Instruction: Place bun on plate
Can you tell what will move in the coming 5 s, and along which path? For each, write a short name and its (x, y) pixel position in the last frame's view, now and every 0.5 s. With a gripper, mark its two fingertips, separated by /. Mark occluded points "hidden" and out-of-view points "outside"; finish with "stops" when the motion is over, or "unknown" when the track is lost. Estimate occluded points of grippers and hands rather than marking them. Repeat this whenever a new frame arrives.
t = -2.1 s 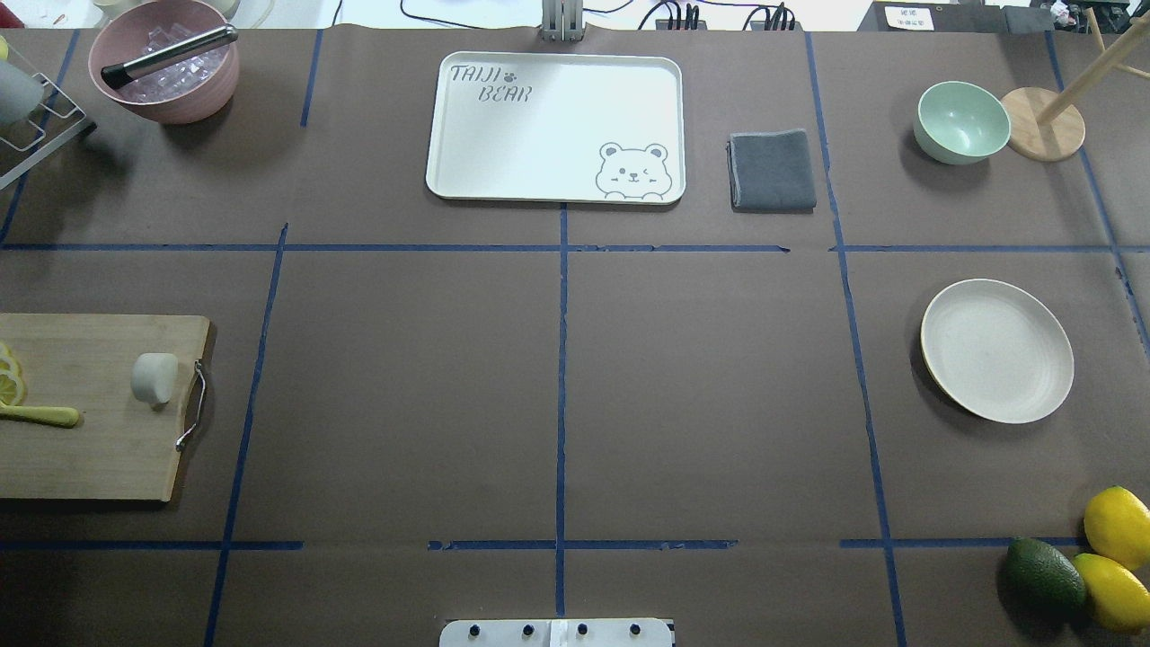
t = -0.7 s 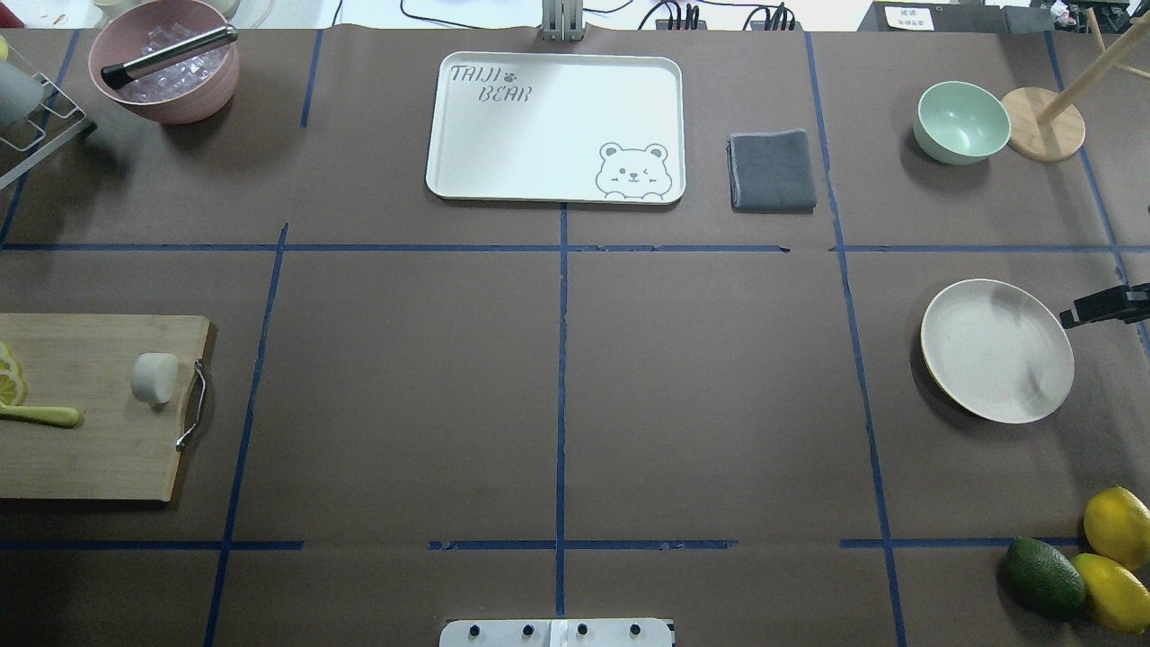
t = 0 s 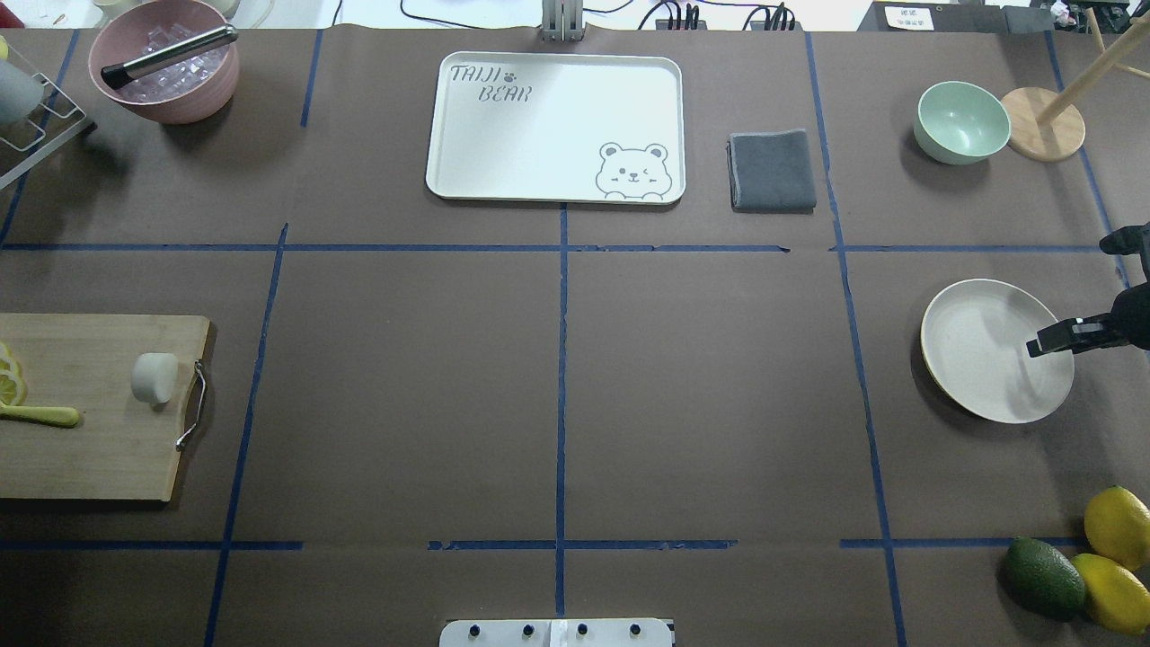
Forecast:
white round plate: (997, 350) (950, 330) (903, 310) (856, 290) (707, 314) (553, 340) (551, 351) stops
robot's right gripper: (1021, 344)/(1066, 341) (1028, 343)/(1031, 343) (975, 309)/(977, 308) (845, 263)/(847, 263) (686, 303)/(688, 303) (621, 348)/(624, 349) (615, 347)/(636, 350) (660, 270)/(724, 277) (795, 215)/(864, 208) (1006, 197)/(1071, 176) outside

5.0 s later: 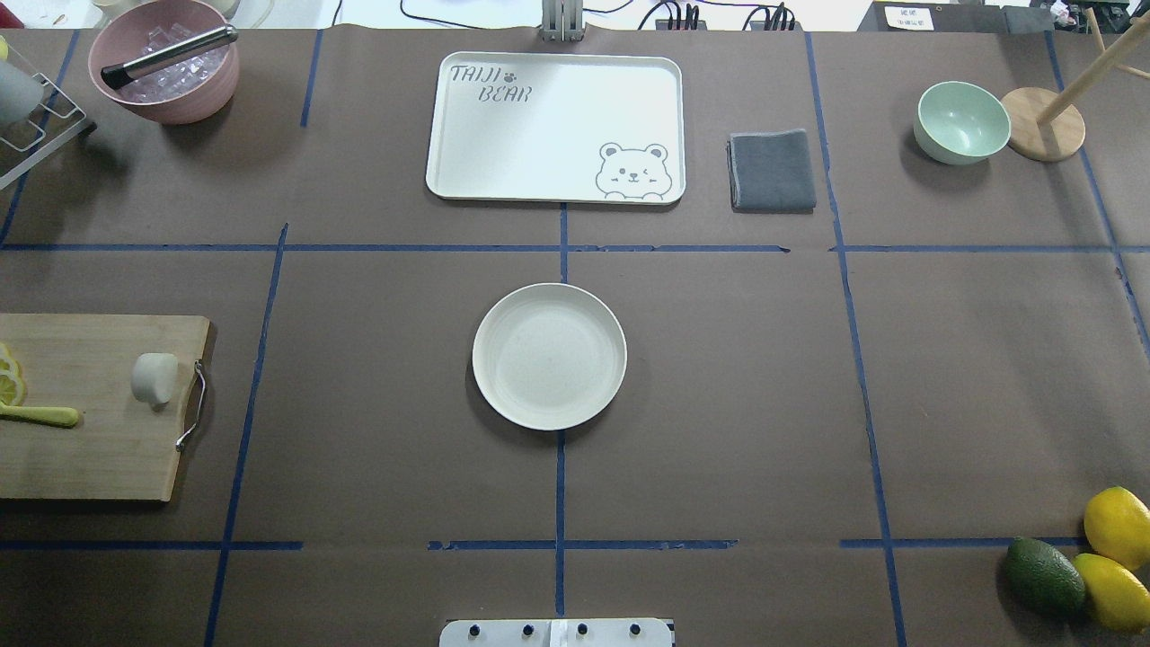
white bun: (155, 377) (155, 377) (155, 377) (155, 377) (155, 377) (155, 377) (185, 361) (285, 343) (464, 358) (556, 353) (566, 353)
robot's left gripper: outside outside outside/(1, 297) (64, 337)/(131, 343) (110, 369)/(174, 378) (135, 382)/(176, 388) (170, 375)/(183, 377) (282, 336)/(297, 336) (474, 372)/(489, 371) (555, 365)/(570, 363) (554, 361)/(580, 359)

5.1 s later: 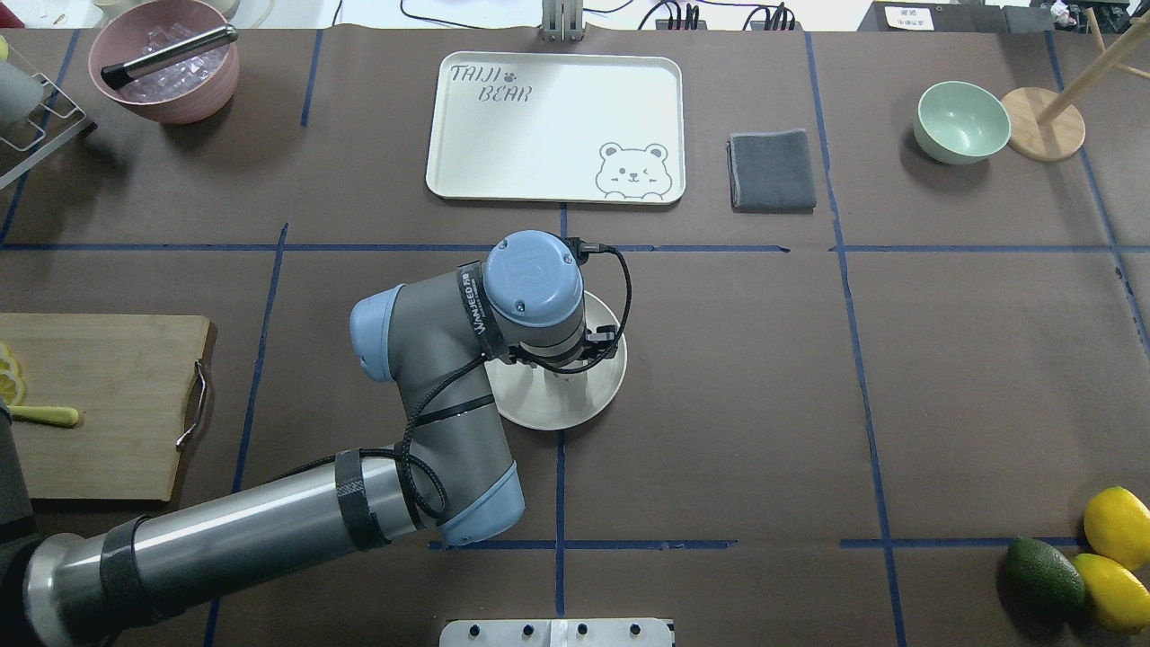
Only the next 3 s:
robot's left gripper: (543, 358)/(584, 356) (492, 331)/(564, 329) (291, 281)/(367, 297) (17, 206)/(89, 235) outside outside outside

